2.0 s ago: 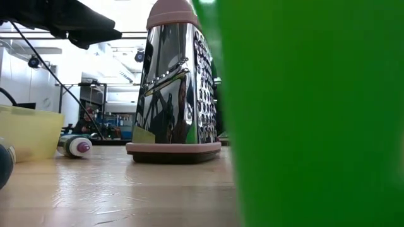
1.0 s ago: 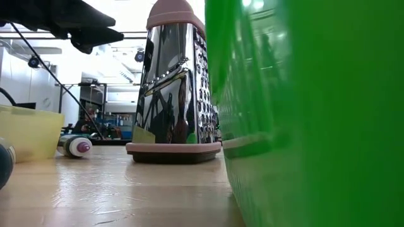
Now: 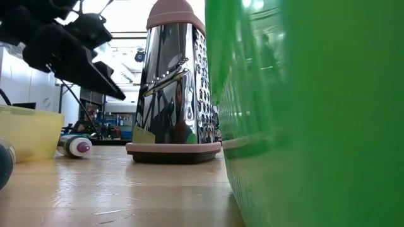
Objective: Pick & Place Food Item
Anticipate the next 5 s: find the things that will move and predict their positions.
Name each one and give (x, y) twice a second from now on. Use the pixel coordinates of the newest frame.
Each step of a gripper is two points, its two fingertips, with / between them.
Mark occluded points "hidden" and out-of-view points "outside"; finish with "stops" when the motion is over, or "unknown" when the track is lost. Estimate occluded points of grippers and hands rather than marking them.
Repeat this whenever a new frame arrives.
small squeeze bottle with purple tip: (74, 146) (74, 146) (74, 146) (72, 146) (71, 146) (69, 146) (73, 136) (84, 103) (115, 42) (152, 21) (190, 1)
robot's left gripper: (126, 97)/(115, 94) (123, 103)/(105, 108) (93, 128)/(67, 130) (81, 135)/(53, 138) (85, 146)/(57, 151) (79, 153)/(58, 156) (83, 140)/(70, 143) (98, 105)/(88, 106) (128, 40)/(123, 39) (168, 2)/(164, 1) (192, 2)/(189, 5)
robot's right gripper: outside/(252, 3) outside/(280, 15) outside/(307, 22) (336, 1)/(308, 24) (335, 1)/(308, 25) (334, 1)/(307, 25) (334, 1)/(307, 25) outside/(307, 23) outside/(296, 20) outside outside

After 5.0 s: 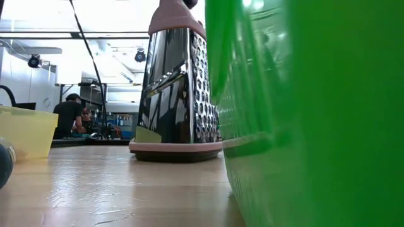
small squeeze bottle with purple tip: (190, 1) (192, 1) (194, 1) (195, 1) (196, 1) (196, 1) (196, 1) (197, 1) (197, 1) (198, 2) (200, 4)
robot's left gripper: (192, 2)/(189, 5) outside outside outside outside outside outside outside outside outside outside

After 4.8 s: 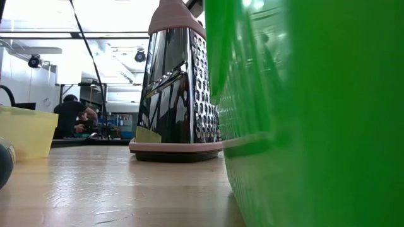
robot's left gripper: outside outside outside (141, 2)/outside (140, 9)/(131, 7) (140, 10)/(133, 8) (141, 9)/(133, 7) (143, 4)/(136, 1) stops

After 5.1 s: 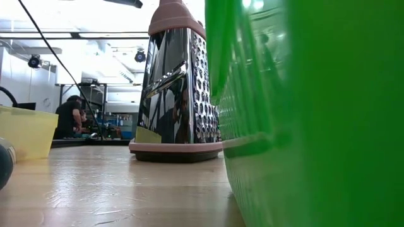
bottle with dark cap: (1, 163) (1, 163) (1, 163) (1, 163) (1, 163) (1, 163) (1, 163) (1, 163) (1, 163) (1, 163) (21, 165)
robot's left gripper: (142, 6)/(135, 2) (142, 6)/(135, 2) (142, 6)/(135, 2) (142, 6)/(135, 2) (133, 20)/(127, 19) (107, 67)/(83, 63) (56, 70)/outside (25, 114)/outside (23, 141)/outside (18, 170)/outside (15, 170)/outside

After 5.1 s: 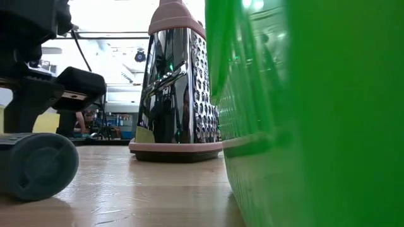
bottle with dark cap: (27, 165) (41, 137) hidden hidden hidden hidden hidden hidden hidden hidden hidden
robot's left gripper: (7, 170)/outside (12, 160)/outside (73, 73)/(49, 74) (119, 5)/(104, 6) outside outside outside outside outside outside outside

